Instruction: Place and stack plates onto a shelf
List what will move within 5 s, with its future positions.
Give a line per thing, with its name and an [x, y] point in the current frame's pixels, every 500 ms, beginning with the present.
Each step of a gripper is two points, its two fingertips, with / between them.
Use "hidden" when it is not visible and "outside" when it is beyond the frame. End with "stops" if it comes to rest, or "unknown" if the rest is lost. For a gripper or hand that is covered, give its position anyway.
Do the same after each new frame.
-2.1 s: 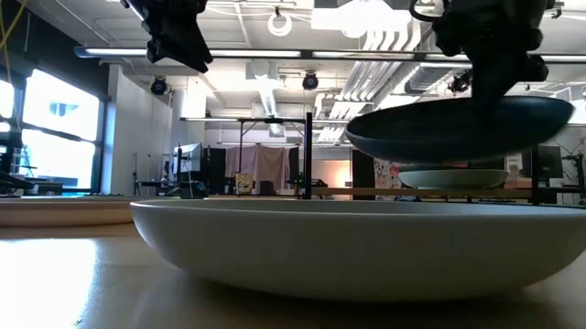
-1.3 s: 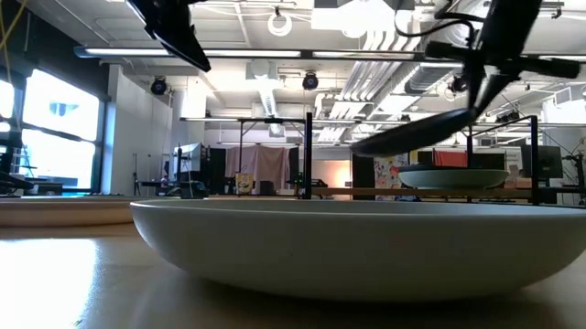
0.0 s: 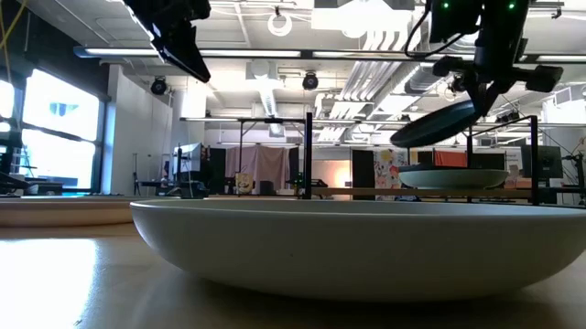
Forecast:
dark blue plate: [436, 124] [437, 122] [440, 133] [445, 145] [447, 148] [448, 150] [447, 151] stops
robot's right gripper: [482, 115]/[482, 115] [480, 106]/[480, 106] [486, 120]/[486, 120] [494, 128]/[494, 128] [495, 128]/[495, 128] [496, 131]/[497, 131] [492, 132]/[492, 132] stops

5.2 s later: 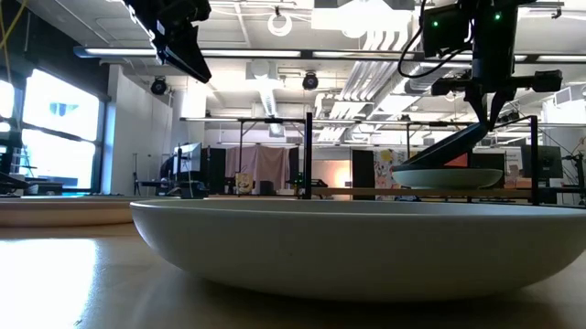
dark blue plate: [443, 149] [442, 149] [442, 149] [443, 151] [444, 156] [444, 162] [445, 168] stops
robot's left gripper: [208, 82]/[211, 79] [208, 82]/[211, 79] [208, 82]/[211, 79] [208, 82]/[211, 79] [208, 82]/[211, 79] [208, 82]/[211, 79] [208, 82]/[211, 79] [208, 82]/[211, 79] [213, 79]/[217, 74] [216, 76]/[222, 70] [229, 70]/[235, 58]
robot's right gripper: [488, 130]/[488, 130] [488, 131]/[488, 131] [488, 132]/[488, 132] [488, 132]/[488, 132] [481, 131]/[497, 131] [443, 124]/[458, 127] [390, 93]/[401, 102] [389, 84]/[400, 94] [391, 62]/[404, 75] [367, 33]/[380, 51] [329, 15]/[341, 39]

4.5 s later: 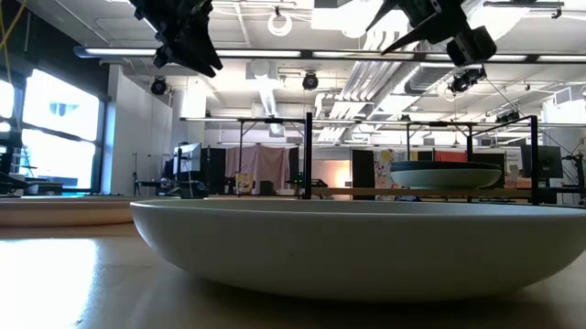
off-white plate: [364, 248] [364, 248] [364, 248] [364, 248] [364, 248] [364, 248] [352, 243] [331, 236] [309, 158] [276, 77] [264, 68]
robot's left gripper: [216, 76]/[222, 70] [229, 70]/[235, 58] [234, 92]/[241, 79] [243, 115]/[252, 99] [241, 172]/[252, 157] [232, 206]/[245, 192] [229, 231]/[242, 219] [237, 224]/[238, 224] [240, 196]/[240, 196] [235, 113]/[235, 112] [224, 84]/[224, 84]
robot's right gripper: [367, 33]/[380, 51] [329, 15]/[341, 39] outside outside outside outside outside outside outside outside outside

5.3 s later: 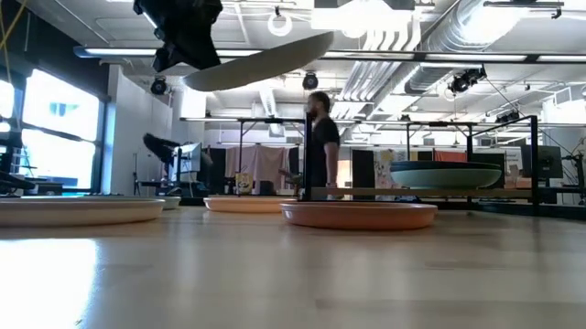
off-white plate: [257, 64] [268, 70] [269, 69] [280, 50] [291, 44] [299, 45] [304, 45] [321, 49] [361, 68] [391, 93] [407, 111]
robot's left gripper: [223, 77]/[223, 77] [228, 73]/[228, 73] [227, 67]/[227, 67] [237, 53]/[237, 53] [248, 50]/[249, 50] [252, 51]/[254, 50] [261, 51]/[266, 46] [264, 37]/[270, 26] [260, 30]/[266, 19] [257, 39]/[263, 28] [256, 41]/[262, 31]
robot's right gripper: outside outside/[337, 2] [338, 15]/[343, 23] [332, 26]/[337, 34] [331, 27]/[337, 34] [336, 36]/[337, 37] [338, 39]/[338, 39] [350, 42]/[350, 42] [391, 56]/[391, 56] [417, 91]/[417, 91] [444, 109]/[444, 109]

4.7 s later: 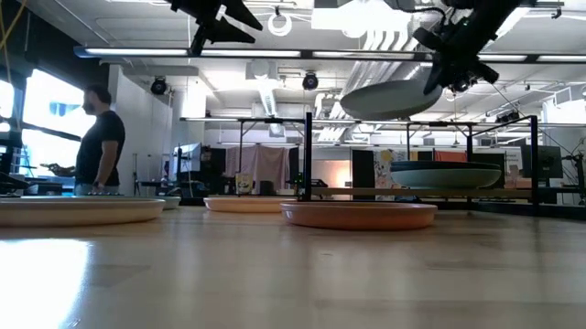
off-white plate: [391, 100] [418, 119] [439, 136] [445, 147] [444, 153] [443, 153] [444, 153] [446, 154] [446, 153] [445, 154] [441, 159]
robot's right gripper: [425, 95]/[425, 95] [457, 120]/[457, 120] [482, 132]/[482, 132] [489, 140]/[489, 140] [489, 145]/[489, 145] [487, 146]/[487, 146] [487, 146]/[487, 146] [492, 148]/[492, 148] [491, 147]/[491, 147] [485, 146]/[498, 149] [474, 137]/[489, 143]

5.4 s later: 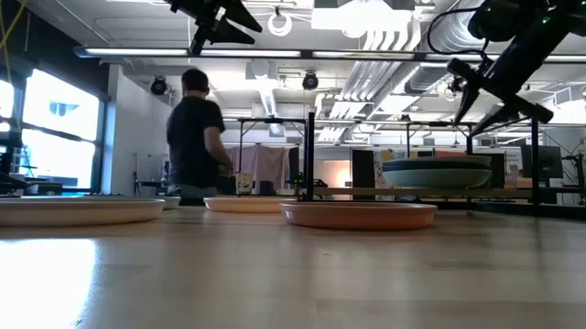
robot's right gripper: [454, 128]/[467, 136] [411, 114]/[421, 124] [392, 135]/[403, 145] [391, 149]/[403, 158] [401, 156]/[413, 164] [415, 158]/[428, 164] [413, 143]/[425, 150] [403, 145]/[415, 154] [409, 156]/[422, 163] [420, 163]/[434, 169] [421, 159]/[435, 165]

